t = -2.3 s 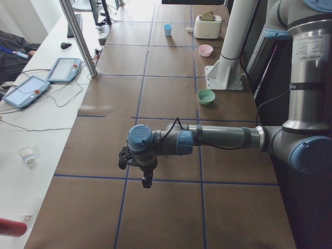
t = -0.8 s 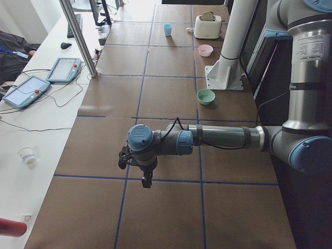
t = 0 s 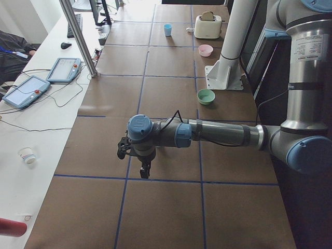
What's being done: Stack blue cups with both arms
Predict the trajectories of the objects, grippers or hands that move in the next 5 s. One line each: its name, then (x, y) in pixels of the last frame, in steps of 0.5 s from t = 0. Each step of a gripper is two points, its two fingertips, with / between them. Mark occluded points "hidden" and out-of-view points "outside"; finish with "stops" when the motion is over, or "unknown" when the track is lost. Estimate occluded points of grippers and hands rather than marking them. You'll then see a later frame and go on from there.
light blue cup: hidden hidden (159, 140) (159, 140) (159, 140) (159, 139) (160, 130) (161, 109) (163, 88) (164, 70) (164, 71)
robot's left gripper: (148, 176)/(152, 157) (150, 149)/(152, 133) (153, 150)/(153, 135) (155, 153)/(156, 139) (157, 152)/(158, 139) (158, 148)/(158, 142) (159, 136)/(159, 136) (156, 105)/(156, 105) (163, 80)/(163, 79) (166, 73)/(166, 73) (165, 73)/(165, 73)

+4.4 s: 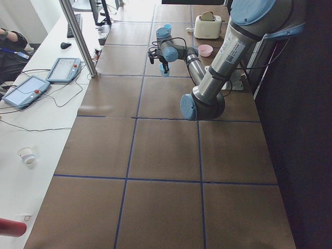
robot's left gripper: (166, 73)/(166, 73) (165, 73)/(165, 73) (166, 74)/(165, 71) (167, 73)/(165, 64) (169, 72)/(166, 62) (170, 74)/(168, 64) (170, 77)/(169, 67) (171, 77)/(170, 66) (171, 78)/(171, 67) (172, 78)/(171, 67) (171, 82)/(171, 71)
robot's right gripper: (167, 0)/outside outside outside outside outside (163, 10)/(164, 7) (164, 21)/(166, 18) (166, 26)/(168, 23) (167, 29)/(168, 25) (167, 28)/(167, 27) (164, 25)/(164, 24)

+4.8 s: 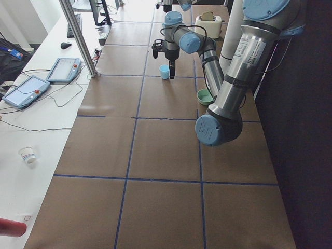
light blue cup: hidden hidden (162, 41) (165, 56) (163, 61) (164, 62) (164, 63) hidden hidden hidden hidden
robot's left gripper: (172, 79)/(171, 68) (167, 93)/(169, 83) (156, 115)/(160, 104) (150, 127)/(155, 114) (150, 128)/(155, 116) (150, 129)/(155, 116) (150, 129)/(155, 116) (150, 128)/(155, 116) (150, 129)/(155, 116) (150, 129)/(155, 116) (150, 132)/(155, 119)
robot's right gripper: (166, 26)/(166, 26) (161, 24)/(161, 24) (162, 39)/(162, 39) (166, 54)/(166, 54) (163, 59)/(163, 59) (163, 59)/(163, 59) (164, 59)/(164, 58) (163, 60)/(165, 57) (163, 57)/(166, 51) (161, 43)/(163, 38) (159, 28)/(160, 22)

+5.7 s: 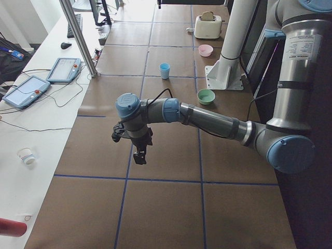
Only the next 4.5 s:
robot's left gripper: (145, 163)/(151, 146) (146, 183)/(151, 165) (148, 188)/(153, 169) (150, 190)/(155, 171) (151, 190)/(155, 171) (151, 190)/(155, 171) (151, 189)/(155, 170) (151, 189)/(155, 170) (150, 188)/(154, 169) (149, 186)/(153, 167)
robot's right gripper: (159, 9)/(157, 4) (159, 4)/(159, 1) (161, 4)/(161, 1) (161, 4)/(162, 0) (161, 2)/outside stops

